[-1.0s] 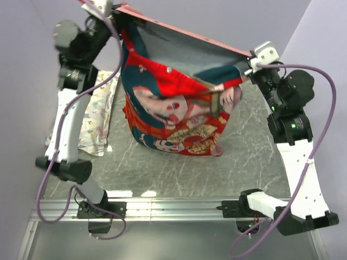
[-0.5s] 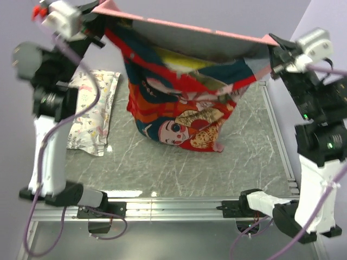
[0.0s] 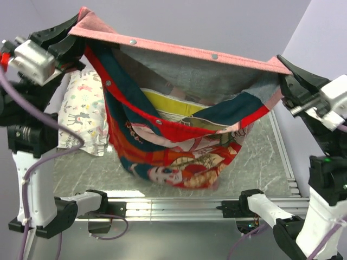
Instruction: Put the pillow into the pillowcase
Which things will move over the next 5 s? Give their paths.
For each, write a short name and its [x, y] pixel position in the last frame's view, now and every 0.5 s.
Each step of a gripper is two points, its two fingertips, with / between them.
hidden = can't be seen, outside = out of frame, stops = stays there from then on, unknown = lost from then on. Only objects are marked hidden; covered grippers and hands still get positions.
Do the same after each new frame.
red cartoon pillowcase: [177, 103] [169, 123] [168, 131] [165, 146] [163, 151] [166, 142] [171, 125] [171, 119] [171, 119] [179, 121] [185, 122]
yellow-green patterned pillow: [173, 138] [164, 145] hidden [164, 155] hidden hidden [165, 119] [165, 119] [165, 119] hidden hidden
robot's left gripper: [76, 5]/[77, 6] [142, 30]/[142, 30] [129, 70]/[146, 76] [127, 88]/[142, 91] [124, 100]/[138, 100] [130, 147]/[133, 146] [138, 94]/[149, 97] [138, 110]/[151, 114] [135, 116]/[145, 117] [134, 114]/[145, 115] [131, 110]/[144, 114]
robot's right gripper: [285, 52]/[285, 52] [246, 60]/[246, 60] [256, 82]/[273, 77] [235, 108]/[246, 103] [207, 118]/[213, 111] [204, 151]/[207, 146] [187, 155]/[191, 149] [186, 116]/[196, 111] [200, 121]/[204, 120] [260, 123]/[270, 121] [236, 110]/[246, 107]

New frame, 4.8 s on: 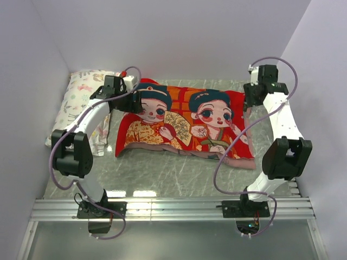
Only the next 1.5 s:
robot's left gripper: [130, 108]/[143, 111] [128, 140]/[138, 147] [119, 140]/[131, 147] [116, 123]/[130, 131]
robot's right gripper: [250, 105]/[262, 102] [230, 158]/[239, 154] [239, 159]/[249, 156] [250, 138]/[262, 134]

